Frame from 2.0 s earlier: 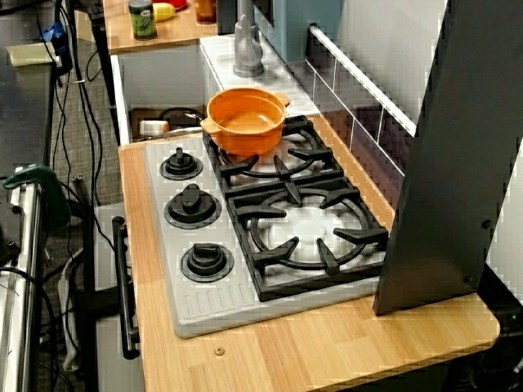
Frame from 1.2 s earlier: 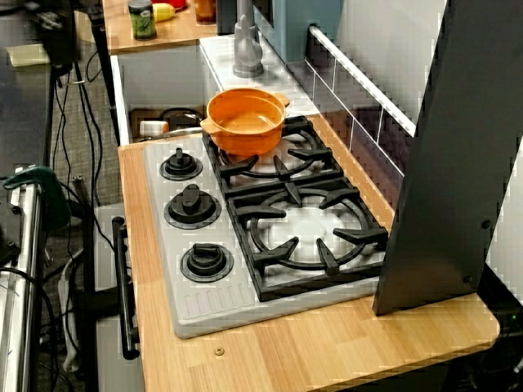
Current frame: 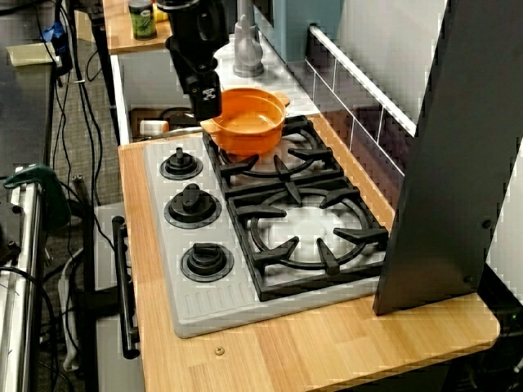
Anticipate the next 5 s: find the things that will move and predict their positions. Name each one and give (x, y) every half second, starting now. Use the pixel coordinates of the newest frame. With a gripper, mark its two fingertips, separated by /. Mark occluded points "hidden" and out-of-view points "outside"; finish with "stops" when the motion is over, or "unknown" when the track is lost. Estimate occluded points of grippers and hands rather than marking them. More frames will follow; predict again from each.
orange pot: (246, 122) (246, 122) (246, 122) (246, 122) (246, 122) (246, 122) (246, 122) (245, 121) (242, 117) (221, 115) (213, 105)
black robot gripper: (191, 93)/(208, 117) (210, 96)/(228, 122) (224, 99)/(242, 125) (233, 103)/(251, 129) (238, 108)/(256, 134) (241, 113)/(259, 139) (238, 116)/(257, 143) (235, 119)/(255, 146) (243, 130)/(249, 138) (232, 127)/(238, 135) (224, 114)/(230, 122)

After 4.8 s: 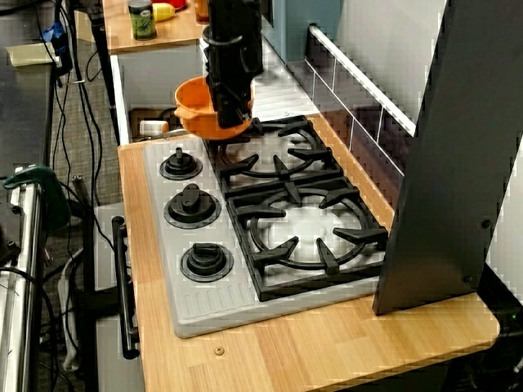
orange pot: (214, 107) (211, 102) (209, 97) (212, 111) (221, 138) (239, 160) (265, 179) (285, 198) stops
black robot gripper: (226, 117)/(231, 125) (222, 109)/(227, 117) (218, 102)/(223, 110) (220, 116)/(226, 124) (227, 144)/(233, 153) (247, 165)/(252, 175) (275, 180)/(281, 191) (295, 191)/(305, 206) (276, 172)/(294, 200) (257, 138)/(278, 165) (244, 126)/(266, 151)

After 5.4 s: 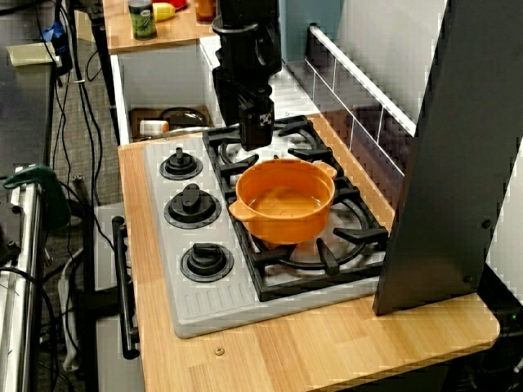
orange pot: (284, 202) (284, 202) (284, 202) (284, 202) (284, 203) (276, 183) (261, 136) (250, 95) (250, 84) (256, 91) (261, 95)
black robot gripper: (235, 123)/(257, 147) (240, 138)/(264, 164) (248, 156)/(270, 182) (255, 164)/(269, 182) (262, 172)/(269, 183) (254, 151)/(260, 161) (239, 109)/(245, 117) (227, 73)/(232, 80) (225, 64)/(230, 70) (229, 72)/(235, 78) (233, 75)/(239, 81)

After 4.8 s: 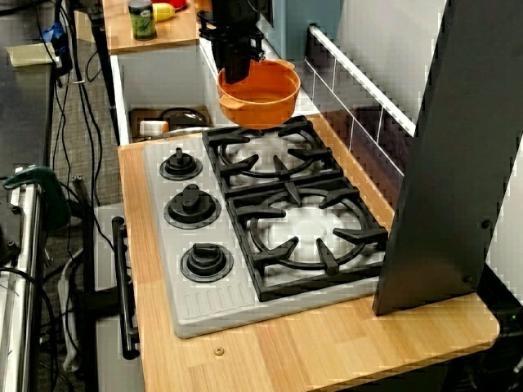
orange pot: (258, 94) (259, 102) (256, 114) (254, 122) (252, 125) stops
black robot gripper: (231, 73)/(237, 80) (231, 83)/(237, 89) (229, 93)/(235, 98) (229, 98)/(235, 104) (220, 97)/(241, 110) (213, 95)/(241, 111) (215, 82)/(243, 97) (222, 70)/(250, 84) (243, 73)/(273, 90) (257, 96)/(286, 115) (261, 105)/(289, 125)

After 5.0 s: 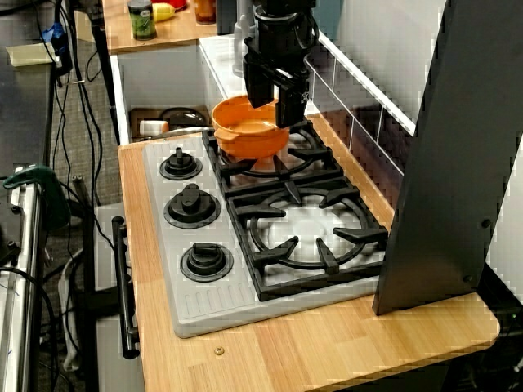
orange pot: (252, 127) (252, 127) (252, 127) (245, 124) (237, 120) (231, 110) (228, 96) (233, 116) (238, 136) (243, 155) (253, 170)
black robot gripper: (261, 105)/(289, 125) (261, 115)/(289, 137) (260, 123)/(281, 141) (259, 131)/(268, 140) (253, 128)/(260, 135) (249, 113)/(255, 120) (247, 97)/(253, 105) (249, 119)/(254, 127) (250, 141)/(256, 150) (252, 163)/(258, 173) (264, 174)/(270, 184)

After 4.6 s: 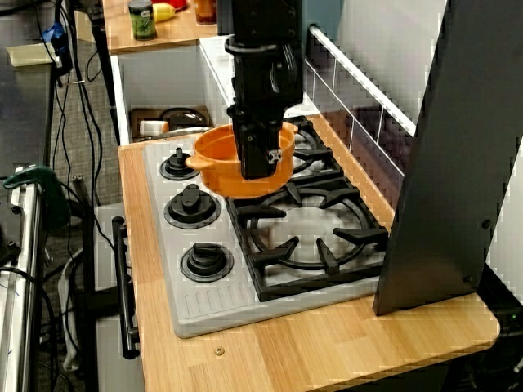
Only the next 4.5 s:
orange pot: (244, 159) (255, 172) (267, 185) (276, 195) stops
black robot gripper: (253, 167)/(258, 177) (267, 176)/(273, 185) (281, 184)/(288, 194) (277, 183)/(295, 203) (259, 180)/(282, 211) (231, 127)/(256, 149) (217, 118)/(243, 142) (220, 123)/(245, 146) (225, 133)/(249, 158) (228, 145)/(253, 171)

